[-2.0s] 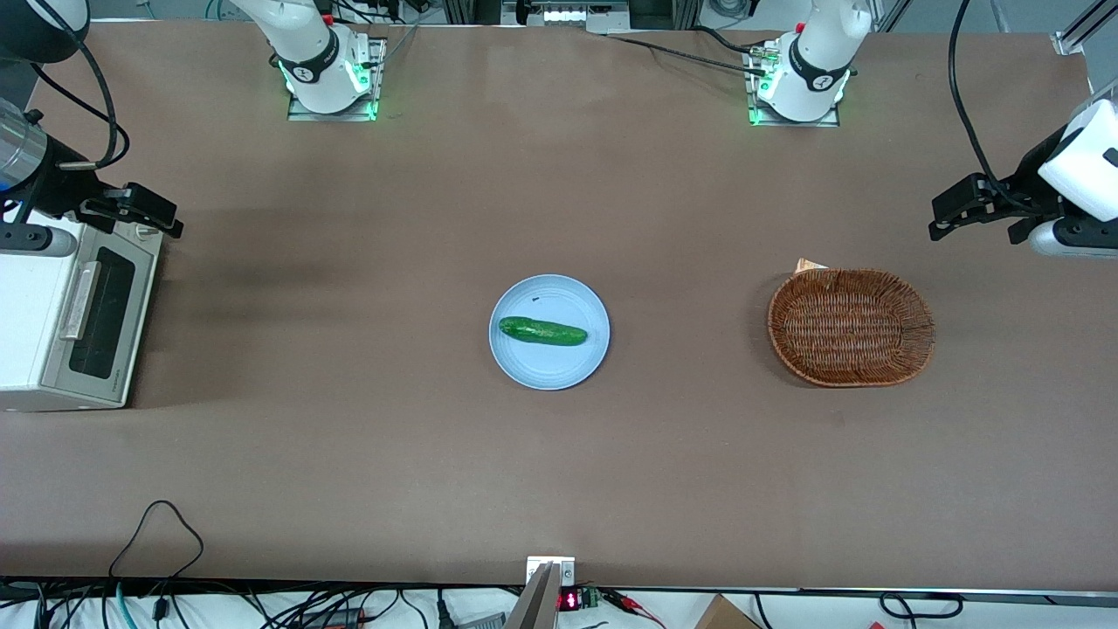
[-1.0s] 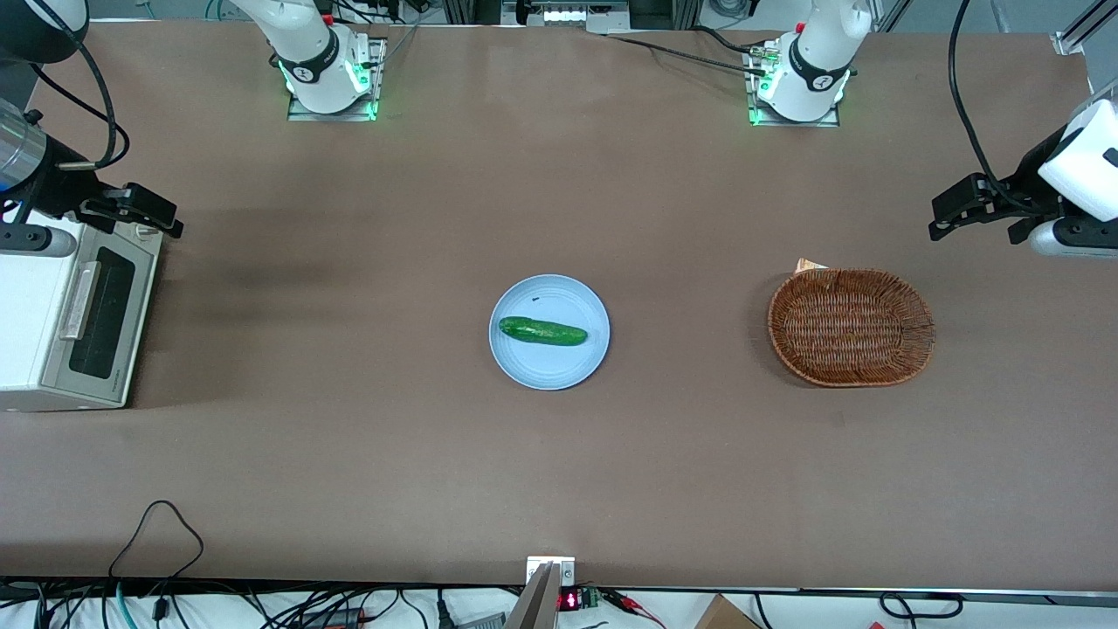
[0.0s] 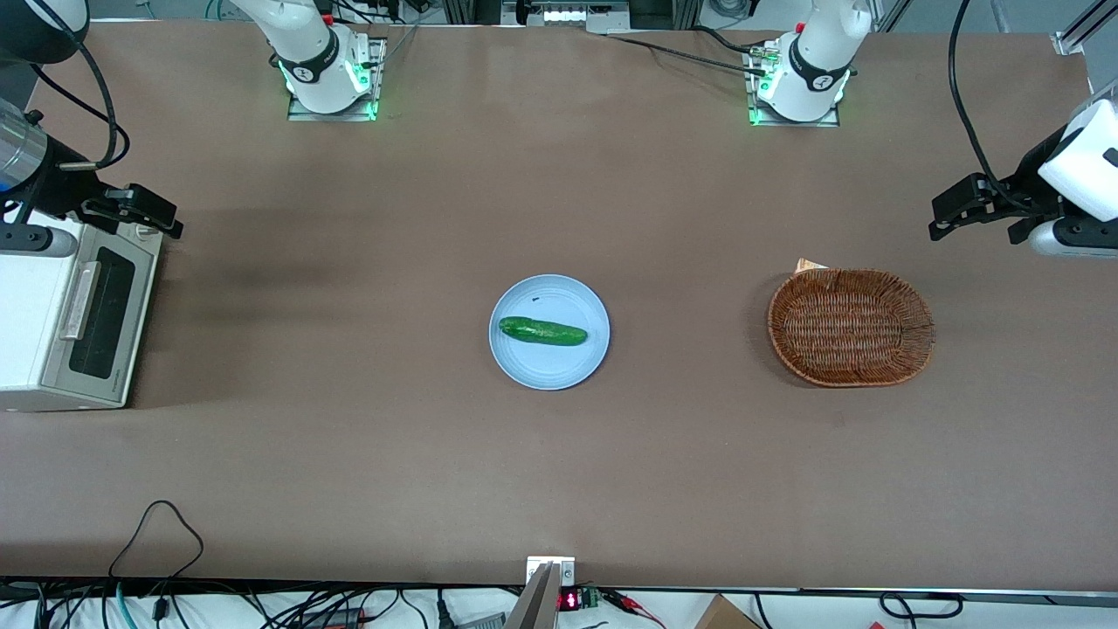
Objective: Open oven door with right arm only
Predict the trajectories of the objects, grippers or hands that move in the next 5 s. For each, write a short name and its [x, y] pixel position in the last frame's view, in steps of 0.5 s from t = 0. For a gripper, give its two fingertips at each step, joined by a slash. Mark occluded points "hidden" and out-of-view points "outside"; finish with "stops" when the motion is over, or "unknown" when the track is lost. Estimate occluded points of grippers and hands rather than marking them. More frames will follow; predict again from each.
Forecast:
left gripper: [180, 236]/[182, 225] [162, 238]/[166, 227] [156, 238]/[160, 228] [138, 238]/[142, 229] [94, 270]/[98, 260] [80, 294]/[86, 286] [77, 301]/[89, 297] [77, 301]/[91, 302] [77, 301]/[91, 302] [83, 301]/[96, 303] [100, 301]/[113, 303]

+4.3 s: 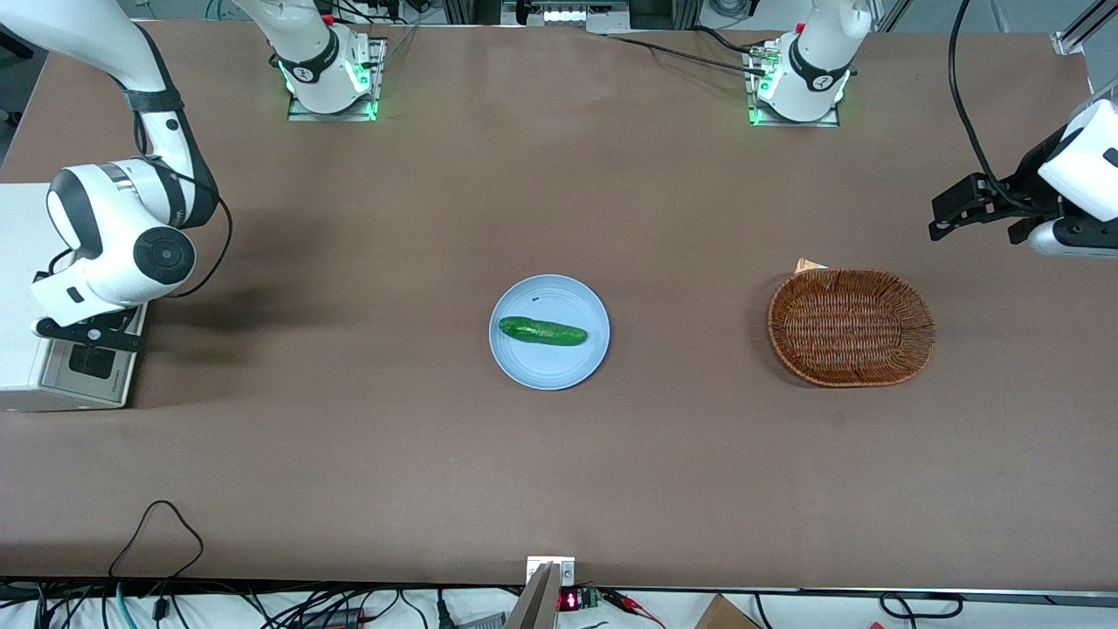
oven door with glass window: [100, 318] [107, 318] [115, 318] [125, 318] [139, 319] [154, 321] [166, 323] [172, 325] stops
left gripper: [77, 301]/[91, 302] [94, 301]/[107, 303] [112, 301]/[124, 304] [134, 303]/[147, 306] [164, 307]/[174, 311] [192, 314]/[199, 317] [210, 322]/[217, 325] [214, 326]/[221, 329] [216, 328]/[223, 331] [211, 325]/[220, 328] [204, 302]/[213, 302]

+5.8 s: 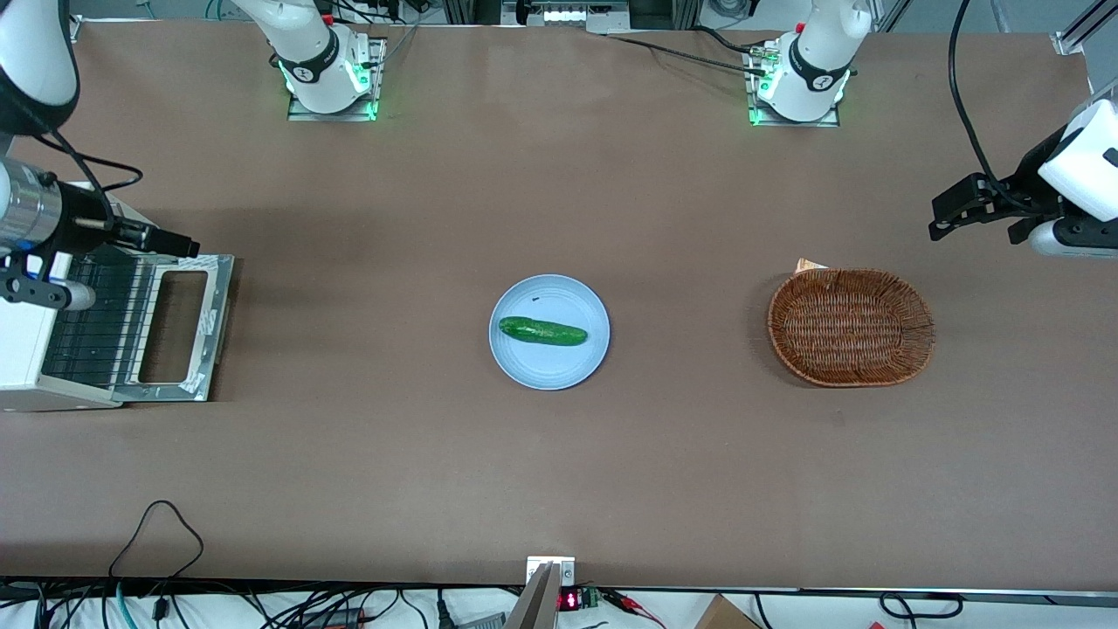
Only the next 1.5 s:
left gripper: [196, 253]/[199, 245] [215, 239]/[218, 227] [220, 232]/[224, 220] [220, 232]/[224, 220]

